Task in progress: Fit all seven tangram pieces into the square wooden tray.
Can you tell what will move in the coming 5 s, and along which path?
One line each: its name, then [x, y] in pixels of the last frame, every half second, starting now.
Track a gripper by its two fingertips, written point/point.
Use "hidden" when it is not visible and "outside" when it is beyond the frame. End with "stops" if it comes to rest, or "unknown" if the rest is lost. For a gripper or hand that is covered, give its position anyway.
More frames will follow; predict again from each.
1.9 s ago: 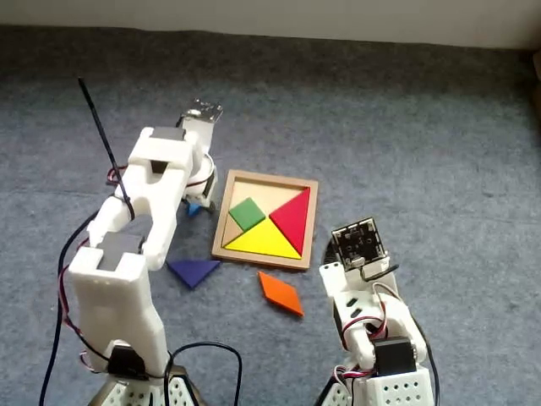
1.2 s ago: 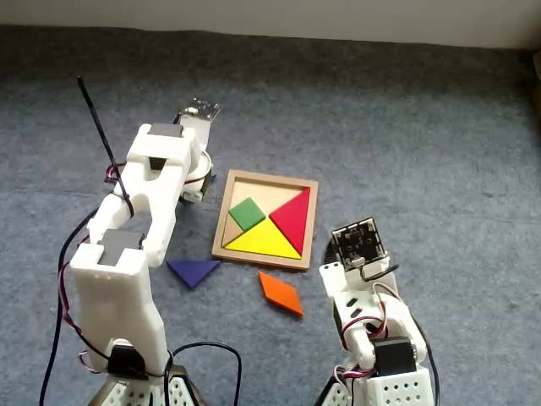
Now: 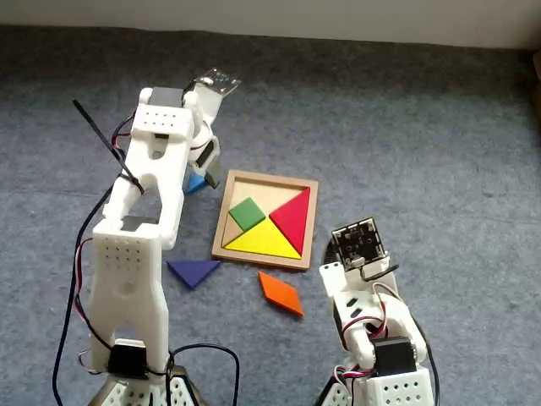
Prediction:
small blue triangle: [194, 182] [194, 182] [200, 184] [238, 307] [238, 307] [238, 307] [238, 307] [238, 307] [238, 307] hidden hidden
left gripper: [188, 175]/[215, 187] [189, 176]/[216, 189] [194, 177]/[216, 186] [188, 167]/[200, 172] [186, 168]/[200, 173] [154, 199]/[168, 202] [116, 244]/[128, 244] [116, 244]/[128, 243] [96, 252]/[108, 248] [87, 255]/[100, 249] [87, 255]/[100, 249]
right gripper: [340, 243]/[330, 246] [340, 243]/[330, 246] [340, 243]/[330, 246] [340, 243]/[330, 246] [340, 243]/[330, 246] [327, 260]/[318, 264] [307, 281]/[298, 287] [286, 293]/[278, 300] [253, 299]/[246, 316] [243, 296]/[238, 322] [240, 298]/[236, 322]

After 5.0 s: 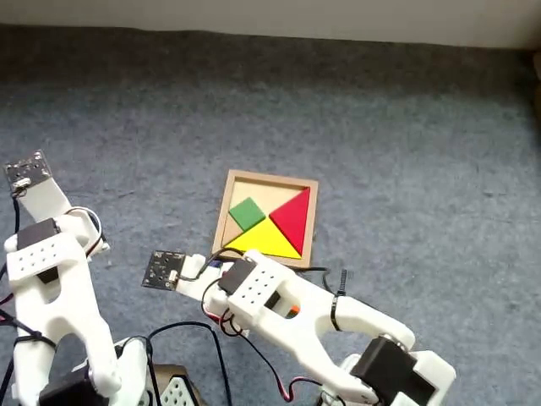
right gripper: [240, 298]/[236, 322] [238, 298]/[234, 315] [241, 284]/[235, 299] [255, 248]/[246, 261] [271, 210]/[260, 221] [275, 204]/[264, 215] [280, 200]/[269, 210] [279, 202]/[267, 212] [276, 206]/[265, 217] [278, 202]/[267, 213] [279, 201]/[265, 212]

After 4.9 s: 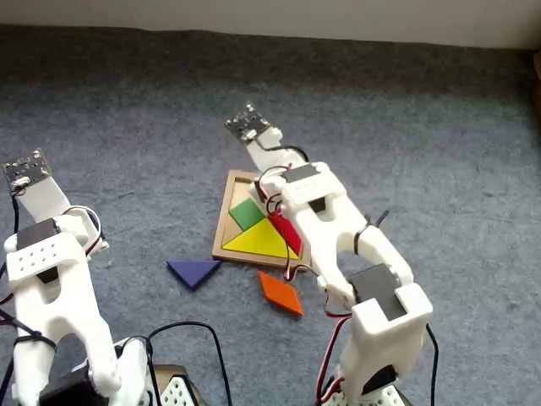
orange parallelogram: [281, 293] [281, 293] [281, 293] [281, 293] hidden hidden [281, 293] hidden [271, 222] [273, 203] [272, 195]
right gripper: [278, 200]/[265, 211] [282, 206]/[267, 218] [275, 233]/[260, 245] [292, 253]/[276, 266] [280, 292]/[266, 308] [284, 291]/[270, 306] [288, 290]/[273, 305] [285, 273]/[269, 287] [283, 227]/[263, 237] [284, 203]/[263, 204] [282, 198]/[262, 193]

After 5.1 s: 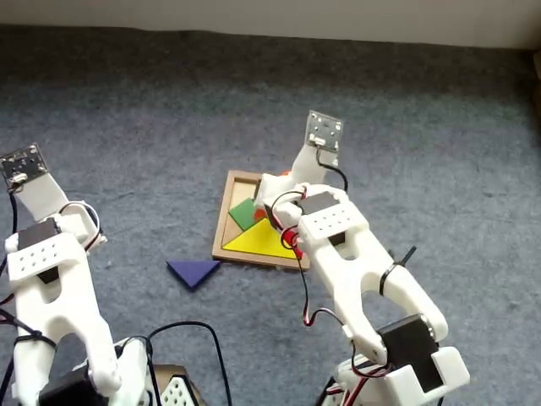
orange parallelogram: [271, 195] [270, 182] [271, 185] [279, 190] [280, 193] [282, 199] [283, 203] hidden hidden hidden [279, 188]
right gripper: [281, 198]/[261, 191] [276, 188]/[260, 172] [277, 191]/[263, 173] [286, 196]/[270, 180] [291, 196]/[270, 189] [293, 200]/[272, 197] [292, 203]/[271, 205] [282, 205]/[262, 209] [279, 201]/[259, 206] [284, 192]/[264, 195] [289, 189]/[269, 193]

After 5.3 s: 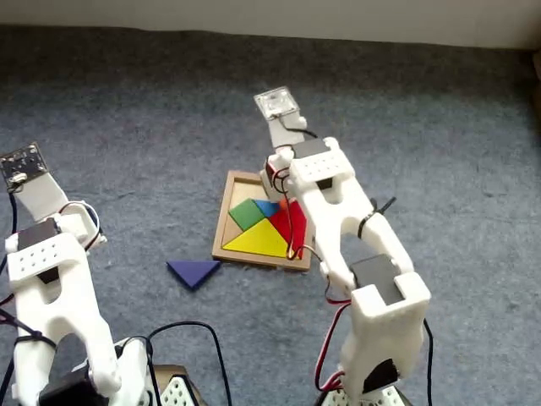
orange parallelogram: [286, 188] [292, 208] [289, 211] [287, 212] [281, 206] hidden hidden hidden hidden [260, 192] [261, 191]
right gripper: [296, 188]/[276, 195] [302, 207]/[283, 217] [299, 201]/[278, 212] [294, 206]/[273, 217] [292, 209]/[271, 222] [287, 206]/[267, 219] [269, 209]/[251, 222] [270, 203]/[254, 217] [272, 198]/[257, 212] [274, 192]/[260, 206] [275, 192]/[261, 207]

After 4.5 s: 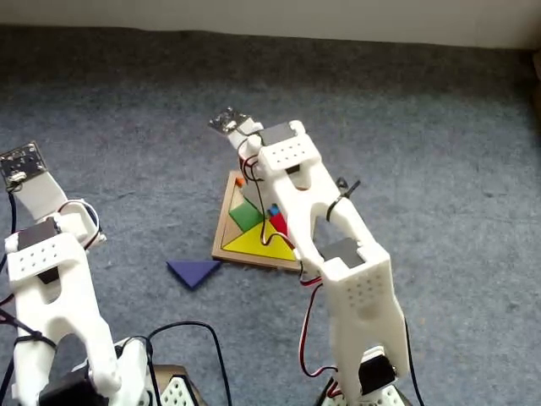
left gripper: [83, 245]/[96, 239] [83, 245]/[96, 239] [83, 245]/[96, 239] [83, 245]/[96, 239] [83, 245]/[96, 239] [83, 245]/[96, 239] [83, 245]/[96, 239] [96, 239]/[109, 235] [151, 219]/[165, 220] [189, 205]/[205, 208] [215, 195]/[234, 199]
right gripper: [274, 192]/[260, 206] [275, 192]/[261, 207] [277, 191]/[263, 207] [276, 191]/[263, 207] [267, 189]/[253, 203] [263, 188]/[249, 203] [270, 199]/[255, 213] [291, 216]/[275, 227] [338, 249]/[320, 256] [359, 261]/[340, 266] [364, 260]/[344, 263]

